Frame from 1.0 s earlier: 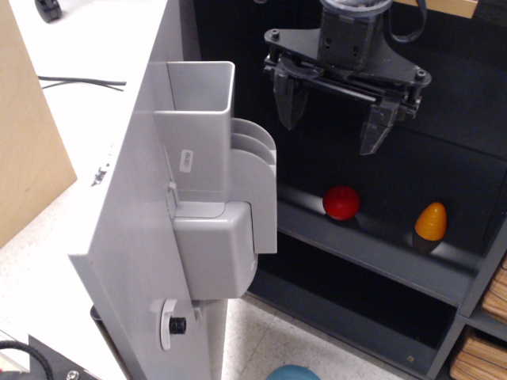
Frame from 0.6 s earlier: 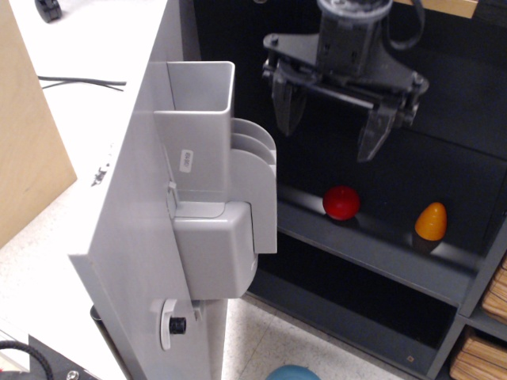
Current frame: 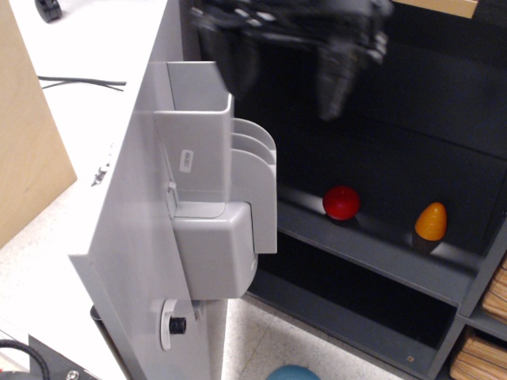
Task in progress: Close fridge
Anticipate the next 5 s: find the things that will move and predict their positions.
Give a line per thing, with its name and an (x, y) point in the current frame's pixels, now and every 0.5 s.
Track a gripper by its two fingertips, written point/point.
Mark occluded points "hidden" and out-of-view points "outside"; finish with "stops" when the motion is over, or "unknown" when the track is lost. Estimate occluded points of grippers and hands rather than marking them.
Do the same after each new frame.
grey toy fridge door: (168, 212) (168, 212) (168, 212) (234, 212) (306, 204) (317, 198) (323, 195) (325, 193) (332, 184) (335, 177) (337, 171)
black two-finger gripper: (240, 97)/(329, 120) (116, 70)/(211, 85) (67, 118)/(166, 133) (187, 163)/(290, 169) (327, 142)/(432, 139) (292, 151)/(388, 160) (261, 197)/(337, 219) (288, 194)/(357, 214) (331, 181)/(399, 202) (364, 172)/(431, 191) (387, 162)/(454, 179)

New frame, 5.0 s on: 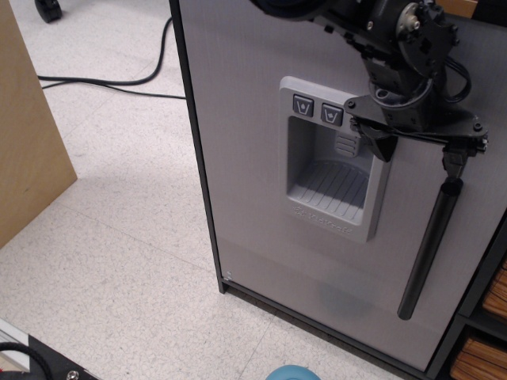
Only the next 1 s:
black two-finger gripper: (387, 162)/(454, 179) (380, 161)/(448, 177) (346, 165)/(416, 184)

